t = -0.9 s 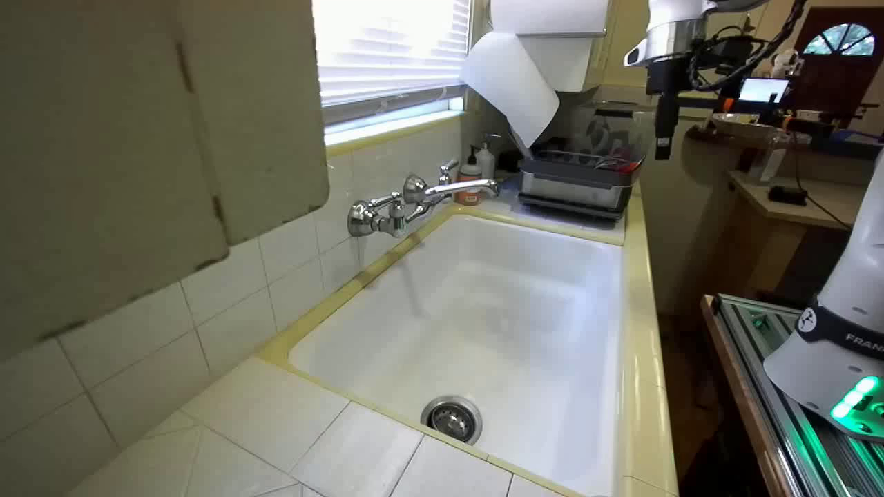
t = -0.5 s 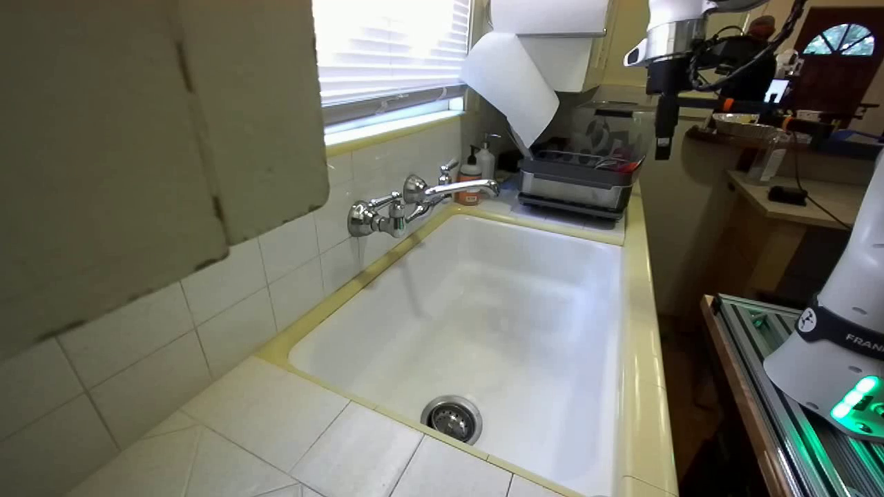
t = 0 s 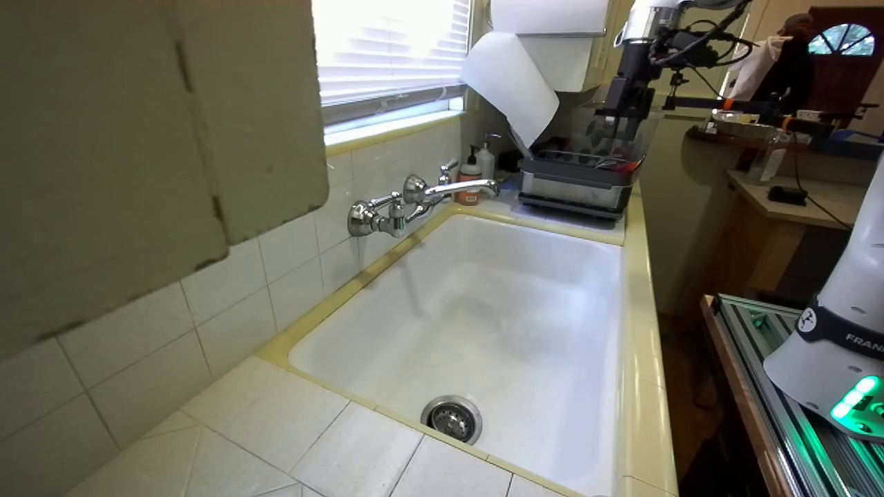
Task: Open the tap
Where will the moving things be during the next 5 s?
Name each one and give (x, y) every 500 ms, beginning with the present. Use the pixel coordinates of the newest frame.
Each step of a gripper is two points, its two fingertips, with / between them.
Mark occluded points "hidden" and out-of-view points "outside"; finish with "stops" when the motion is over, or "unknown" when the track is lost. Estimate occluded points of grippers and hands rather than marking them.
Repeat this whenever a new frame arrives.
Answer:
gripper: (628, 141)/(611, 140) (576, 136)/(546, 130) (573, 135)/(543, 129) (554, 140)/(520, 128) (528, 149)/(494, 135) (509, 156)/(476, 142) (493, 163)/(459, 150) (479, 171)/(446, 159) (463, 175)/(438, 166) (454, 176)/(446, 174) (451, 177)/(448, 176)

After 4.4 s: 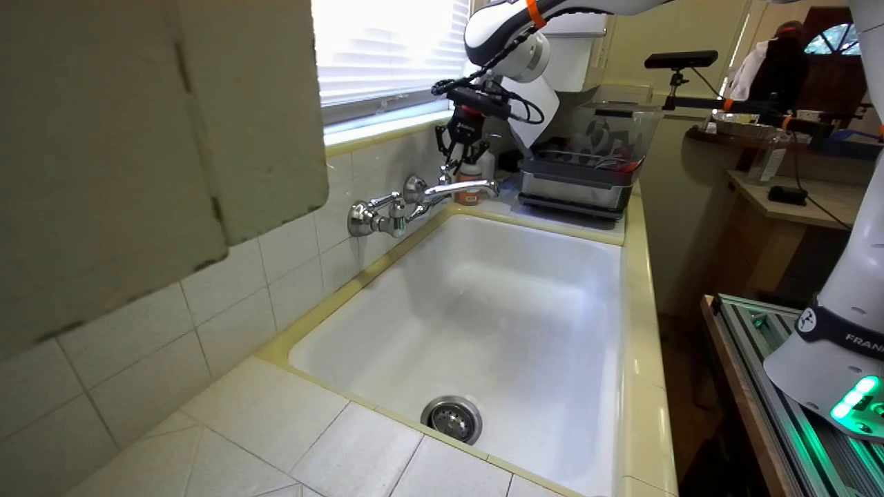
gripper: (455, 176)/(446, 173) (451, 178)/(448, 176) (453, 177)/(449, 176) (462, 180)/(459, 178) (480, 173)/(474, 171) (510, 156)/(486, 144) (543, 147)/(505, 136) (571, 143)/(533, 140) (562, 144)/(532, 147) (543, 142)/(523, 145) (528, 141)/(510, 141)

